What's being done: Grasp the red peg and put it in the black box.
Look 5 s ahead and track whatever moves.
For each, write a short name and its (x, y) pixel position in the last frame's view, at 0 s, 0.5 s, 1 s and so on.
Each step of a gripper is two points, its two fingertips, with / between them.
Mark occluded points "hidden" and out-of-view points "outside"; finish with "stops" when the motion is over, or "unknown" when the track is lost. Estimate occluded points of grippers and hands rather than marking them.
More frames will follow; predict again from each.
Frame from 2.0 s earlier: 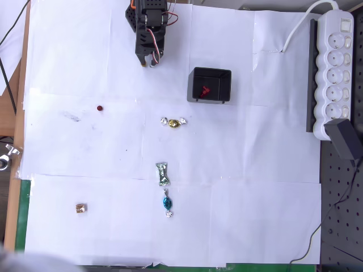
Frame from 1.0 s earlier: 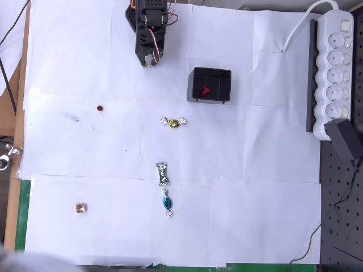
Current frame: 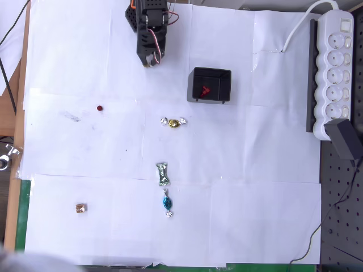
black robot gripper: (146, 66)/(150, 66) (145, 91)/(149, 91) (138, 103)/(143, 103) (138, 107)/(142, 107) (126, 101)/(130, 102) (119, 101)/(123, 102) (111, 97)/(115, 98) (103, 93)/(107, 95) (103, 93)/(114, 97) (102, 92)/(121, 100) (101, 94)/(126, 104)

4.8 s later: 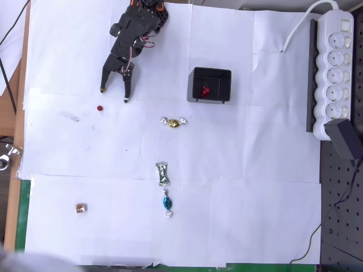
black robot gripper: (102, 92)/(126, 102) (100, 97)/(126, 107) (98, 102)/(125, 112) (95, 103)/(123, 114) (93, 105)/(120, 116) (93, 106)/(120, 117) (94, 107)/(121, 117) (96, 108)/(108, 116) (96, 108)/(107, 115) (95, 108)/(103, 112) (95, 109)/(103, 112)

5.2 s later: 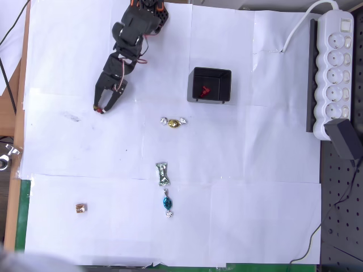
small red peg: (99, 110) (109, 117) (127, 107) (162, 94) (181, 90) (200, 86) (207, 87) (207, 92) (208, 96) stops
black robot gripper: (95, 109)/(103, 113) (105, 117)/(112, 120) (124, 105)/(131, 108) (158, 94)/(166, 94) (177, 89)/(185, 89) (196, 84)/(204, 85) (204, 83)/(216, 86) (205, 84)/(225, 88) (206, 85)/(230, 90) (205, 84)/(219, 87) (181, 84)/(189, 83)

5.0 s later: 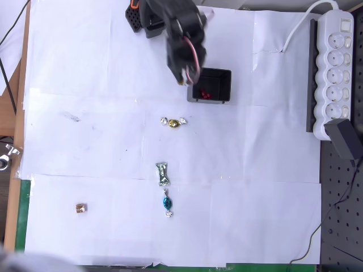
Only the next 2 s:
black robot gripper: (181, 84)/(189, 83) (151, 74)/(156, 74) (144, 72)/(149, 72) (142, 67)/(147, 67) (142, 65)/(147, 65)

